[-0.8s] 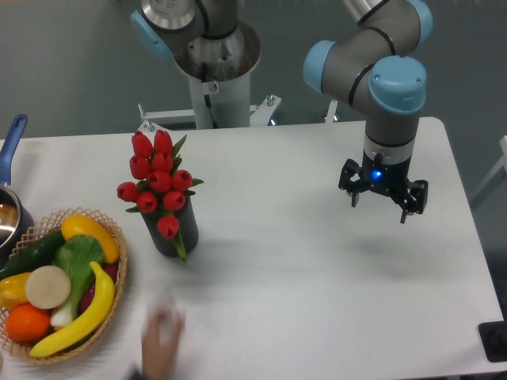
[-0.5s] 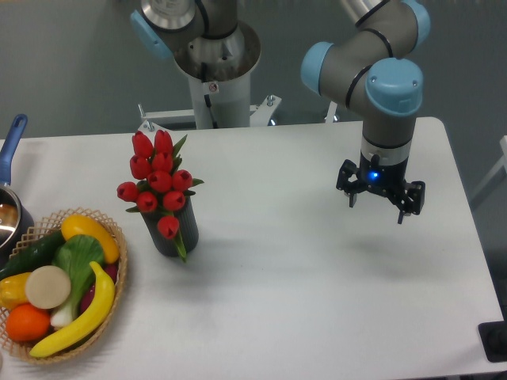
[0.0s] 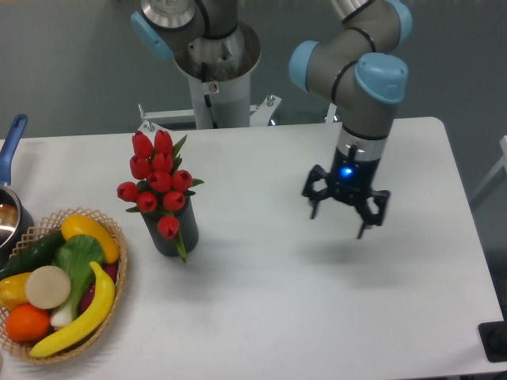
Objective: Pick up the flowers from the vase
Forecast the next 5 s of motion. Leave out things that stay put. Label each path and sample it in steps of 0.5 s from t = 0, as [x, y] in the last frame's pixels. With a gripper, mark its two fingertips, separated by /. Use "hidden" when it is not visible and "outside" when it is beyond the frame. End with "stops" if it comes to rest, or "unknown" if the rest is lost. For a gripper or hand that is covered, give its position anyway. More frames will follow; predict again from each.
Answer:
red tulip bouquet: [159, 186] [159, 186] [159, 186] [159, 186] [159, 186] [157, 185] [154, 182] [156, 171] [171, 157] [205, 130] [260, 117]
gripper: [358, 234]/[315, 217] [293, 230]/[252, 205] [236, 198]/[199, 170] [204, 195]/[170, 164] [187, 209]/[156, 175] [175, 211]/[146, 175] [156, 200]/[156, 200] [156, 192]/[156, 192] [164, 179]/[164, 179] [183, 157]/[183, 157] [235, 143]/[235, 143]

